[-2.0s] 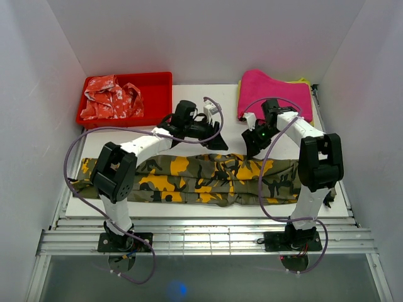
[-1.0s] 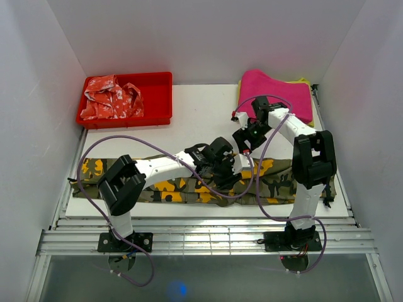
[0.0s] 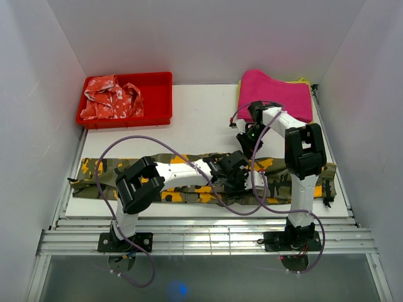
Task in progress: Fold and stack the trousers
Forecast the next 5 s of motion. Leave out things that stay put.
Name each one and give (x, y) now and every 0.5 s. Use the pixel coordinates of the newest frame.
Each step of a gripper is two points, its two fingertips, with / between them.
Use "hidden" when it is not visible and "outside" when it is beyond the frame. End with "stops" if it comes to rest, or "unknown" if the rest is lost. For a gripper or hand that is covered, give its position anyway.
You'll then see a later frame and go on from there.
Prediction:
robot's left gripper: (240, 187)/(240, 198) (241, 186)/(241, 191) (242, 194)/(242, 194) (242, 201)/(242, 201) (241, 201)/(241, 202) (239, 187)/(243, 198) (233, 182)/(238, 192) (226, 179)/(233, 187) (224, 177)/(231, 185) (203, 151)/(212, 158) (147, 167)/(157, 169)
robot's right gripper: (246, 160)/(246, 160) (246, 161)/(246, 161) (246, 159)/(246, 159) (245, 155)/(245, 155) (242, 145)/(251, 140) (299, 140)/(313, 137) (320, 174)/(339, 175) (322, 177)/(328, 177) (327, 170)/(335, 170) (299, 154)/(314, 146) (267, 180)/(277, 172)

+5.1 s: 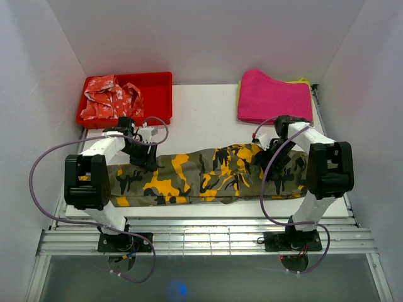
camouflage trousers: (211, 176) (218, 167) (225, 161) stops
robot's left gripper: (147, 167)/(157, 169) (158, 150)/(166, 151) (133, 133)/(144, 133) (98, 149)/(108, 145) (94, 151)/(105, 147) (92, 153)/(103, 148) (86, 155)/(96, 151) (98, 164)/(106, 157) (99, 162)/(103, 158) (95, 142)/(95, 142) (100, 160)/(100, 160)
robot's right gripper: (267, 180)/(277, 172) (278, 176)/(290, 171) (264, 152)/(270, 147) (222, 169)/(224, 164) (218, 176)/(219, 171) (220, 174)/(220, 174) (219, 169)/(219, 169) (218, 170)/(218, 170) (218, 170)/(218, 170) (219, 164)/(219, 164) (224, 177)/(224, 177)

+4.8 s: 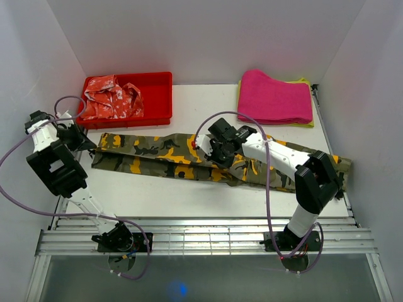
camouflage trousers: (225, 160) (225, 162) (225, 162) (225, 162) (225, 162) (225, 162) (225, 162) (224, 162) (224, 162) (224, 162) (208, 158)
robot's left gripper: (96, 146)/(96, 146) (101, 168)/(101, 168) (84, 154)/(95, 150) (99, 134)/(107, 133) (101, 142)/(106, 141) (104, 145)/(104, 145) (101, 146)/(101, 146) (85, 147)/(101, 144) (90, 151)/(103, 148) (106, 151)/(106, 151) (80, 128)/(80, 128)
robot's right gripper: (221, 168)/(221, 168) (224, 181)/(224, 181) (220, 183)/(224, 172) (240, 161)/(247, 154) (260, 175)/(266, 169) (262, 177)/(268, 173) (264, 178)/(269, 174) (261, 177)/(269, 171) (258, 171)/(266, 164) (260, 174)/(267, 168) (262, 171)/(269, 165)

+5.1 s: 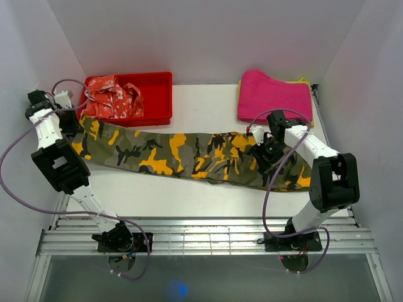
camouflage trousers: (205, 157) (193, 155) (207, 157) (214, 157) (216, 157) (218, 158) stops
robot's left gripper: (82, 130)/(82, 130) (103, 123)/(103, 123) (160, 138)/(160, 138) (186, 141)/(186, 141) (195, 142)/(195, 142) (204, 144)/(204, 144) (198, 142)/(210, 140) (132, 137)/(147, 133) (129, 155)/(138, 149) (135, 155)/(142, 149) (145, 155)/(145, 155)
robot's right gripper: (261, 171)/(269, 165) (265, 172)/(272, 165) (269, 177)/(277, 171) (270, 178)/(278, 172) (270, 179)/(277, 173) (270, 180)/(277, 174) (269, 178)/(276, 173) (235, 144)/(239, 141) (204, 170)/(206, 168) (206, 176)/(208, 174) (206, 176)/(209, 174)

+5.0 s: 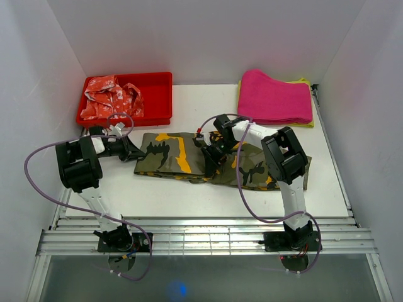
camouflage trousers: (220, 160) (203, 157) (175, 152) (176, 152) (178, 152) (183, 152) (190, 154) (198, 155) (208, 156) (212, 156) (215, 154)
robot's left gripper: (144, 155)/(145, 155) (127, 146)/(127, 146) (114, 132)/(114, 132) (120, 133)/(120, 133) (126, 131)/(126, 131) (138, 125)/(138, 125) (171, 128)/(171, 128) (202, 133)/(202, 133) (229, 141)/(229, 141) (244, 141)/(244, 141) (252, 152)/(252, 152)
robot's right gripper: (206, 176)/(209, 174) (228, 157)/(234, 153) (264, 162)/(272, 160) (236, 153)/(237, 152) (218, 170)/(219, 169) (235, 155)/(243, 151) (253, 166)/(264, 168) (251, 167)/(256, 169) (250, 171)/(251, 171) stops

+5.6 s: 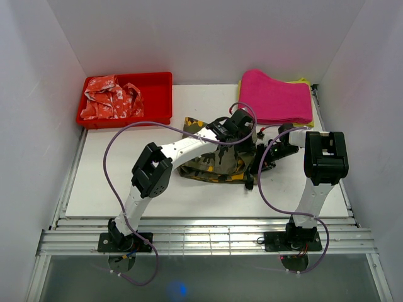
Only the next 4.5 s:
robot's left gripper: (256, 150)/(256, 150) (258, 154)/(258, 154) (244, 157)/(260, 155) (201, 120)/(215, 121) (196, 167)/(198, 167) (190, 174)/(190, 174) (185, 147)/(191, 148) (192, 143)/(197, 140) (185, 129)/(193, 129) (179, 93)/(192, 109)
robot's right gripper: (250, 173)/(250, 173) (251, 172)/(254, 173) (281, 158)/(288, 158) (267, 144)/(276, 147) (260, 169)/(264, 171) (260, 176)/(260, 176) (265, 146)/(276, 144) (242, 147)/(249, 148) (246, 137)/(255, 136) (269, 128)/(287, 117)

